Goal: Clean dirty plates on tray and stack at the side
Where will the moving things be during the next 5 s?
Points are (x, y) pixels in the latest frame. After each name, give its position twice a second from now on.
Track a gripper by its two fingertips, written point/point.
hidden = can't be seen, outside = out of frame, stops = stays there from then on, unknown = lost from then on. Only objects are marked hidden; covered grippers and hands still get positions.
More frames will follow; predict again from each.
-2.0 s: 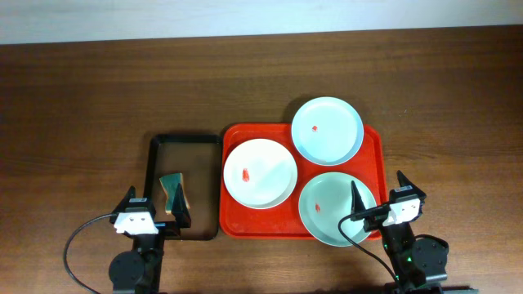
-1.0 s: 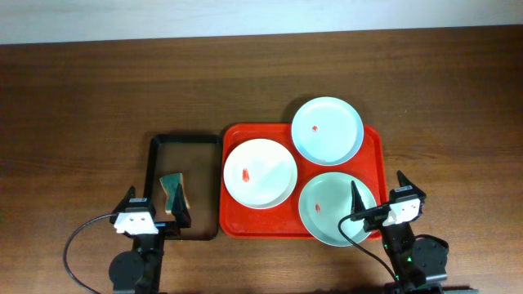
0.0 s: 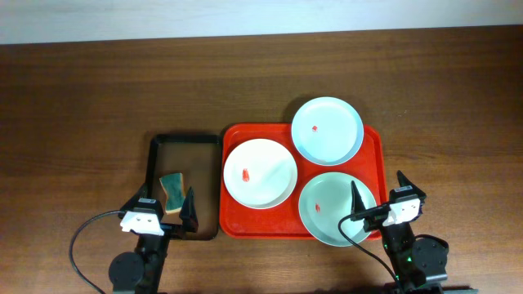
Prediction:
robot's left gripper: (147, 184)/(189, 188) (148, 184)/(190, 188) (132, 181)/(182, 191) (182, 168)/(192, 167) (167, 172)/(167, 172) (165, 169)/(169, 168) (165, 169)/(172, 168) (164, 168)/(173, 167) (164, 169)/(173, 167) (159, 171)/(171, 168) (165, 182)/(178, 178)
robot's right gripper: (355, 183)/(398, 174) (350, 185)/(391, 174) (367, 183)/(414, 170) (315, 168)/(322, 168) (291, 152)/(324, 157) (287, 160)/(295, 160) (290, 165)/(299, 165) (290, 167)/(301, 167) (293, 171)/(301, 171) (298, 171)/(299, 171) (297, 170)/(301, 171)

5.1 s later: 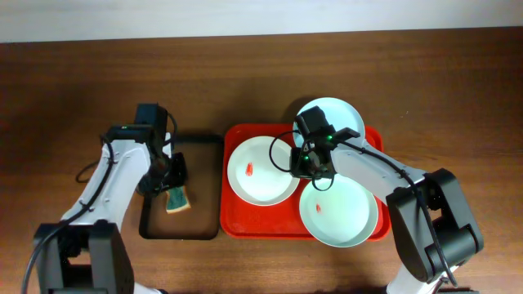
green and yellow sponge: (175, 193) (175, 193) (178, 194) (192, 162) (189, 161) (193, 157) (195, 157) (239, 149) (245, 160) (247, 163) (250, 166)
robot's left gripper: (168, 187)/(181, 184) (169, 193)/(179, 190) (176, 196)/(176, 196) (193, 165)/(193, 165) (195, 180)/(195, 180) (192, 157)/(192, 157) (196, 154)/(196, 154) (238, 147)/(238, 147) (248, 158)/(248, 158) (249, 164)/(249, 164) (253, 159)/(253, 159)

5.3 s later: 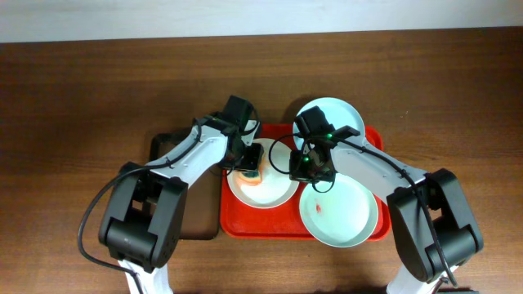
white plate: (264, 173) (264, 173) (264, 173) (264, 174) (264, 174) (264, 174) (264, 174) (241, 148) (212, 122) (194, 100) (194, 96)
green and yellow sponge: (251, 167) (255, 168) (259, 169) (268, 174) (258, 177) (201, 188) (186, 192) stops
robot's left gripper: (254, 167)/(254, 167) (250, 160)/(250, 160) (258, 155)/(258, 155) (272, 176)/(272, 176) (252, 174)/(252, 174) (186, 181)/(186, 181) (148, 153)/(190, 145) (136, 156)/(181, 147) stops
robot's right gripper: (298, 176)/(298, 176) (298, 176)/(298, 176) (298, 175)/(298, 175) (298, 175)/(298, 175) (298, 175)/(299, 175) (299, 175)/(299, 175) (296, 173)/(299, 173) (294, 144)/(294, 144) (231, 123)/(231, 123) (222, 83)/(222, 83) (219, 85)/(219, 85)

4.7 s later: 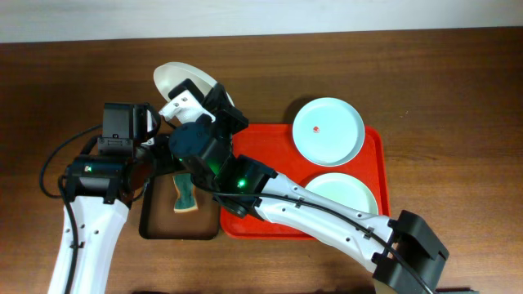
white plate: (195, 96) (194, 97) (236, 180) (260, 198) (269, 178) (289, 154) (395, 161) (423, 163) stops
pale green plate: (338, 209) (338, 209) (338, 209) (344, 209) (347, 209) (349, 209) (349, 209) (349, 209) (350, 210) (349, 210) (344, 209)
robot's right gripper: (219, 85)/(219, 85) (220, 85)/(220, 85) (229, 124)/(229, 124) (296, 157)/(314, 157) (290, 189)/(297, 188) (345, 142)/(345, 142) (445, 190)/(445, 190) (383, 202)/(403, 213) (384, 219)/(385, 219) (334, 210)/(343, 214) (312, 207)/(318, 207)

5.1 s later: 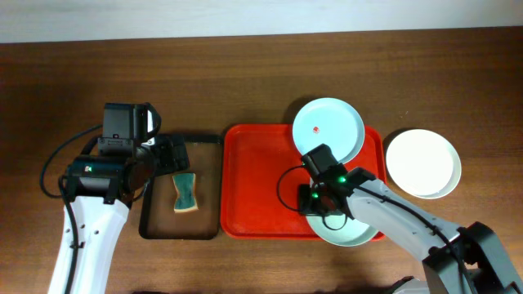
pale green plate: (343, 209) (290, 198) (289, 198) (259, 190) (271, 189) (274, 191) (273, 191) (270, 192) stops
green and yellow sponge: (186, 193) (186, 193) (186, 193) (186, 193) (186, 193) (186, 193) (186, 193) (186, 193) (186, 194) (190, 181) (194, 172)
robot's left gripper: (136, 157)/(180, 148) (136, 157)/(180, 148) (136, 157)/(180, 148) (136, 157)/(180, 148) (136, 157)/(180, 148) (136, 157)/(180, 148) (160, 181)/(194, 176) (177, 182)/(204, 183) (177, 191)/(192, 189) (190, 170)/(190, 170) (195, 172)/(195, 172)
robot's right gripper: (303, 206)/(305, 206) (287, 175)/(302, 176) (319, 202)/(325, 204) (291, 190)/(303, 192) (308, 191)/(308, 191) (304, 190)/(320, 191) (309, 189)/(314, 189) (306, 192)/(307, 192) (305, 190)/(311, 190) (306, 194)/(306, 194) (292, 191)/(319, 194)

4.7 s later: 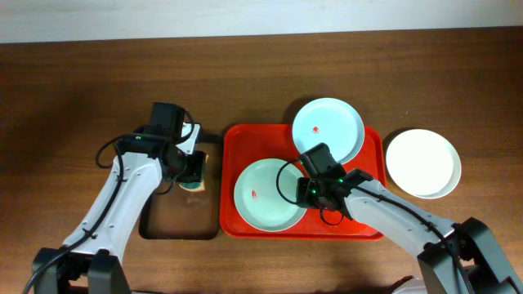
pale green plate: (271, 195) (271, 195) (270, 191) (270, 188) (267, 187) (267, 186) (267, 186) (262, 185) stops
green and yellow sponge: (194, 172) (194, 172) (190, 166) (199, 160) (208, 158) (227, 167) (249, 178) (252, 162) (246, 182) (252, 183) (252, 176)
robot's left gripper: (195, 171)/(195, 171) (195, 172)/(195, 172) (191, 165)/(191, 165) (203, 156)/(203, 156) (209, 156)/(209, 156) (245, 170)/(245, 170) (253, 177)/(253, 177) (253, 161)/(253, 161) (248, 180)/(248, 180) (264, 185)/(264, 185) (253, 178)/(253, 178)
robot's right gripper: (303, 195)/(310, 196) (302, 193)/(310, 194) (304, 193)/(310, 194) (307, 192)/(307, 192) (302, 190)/(306, 191) (300, 188)/(307, 189) (303, 190)/(303, 190) (296, 190)/(296, 190) stops

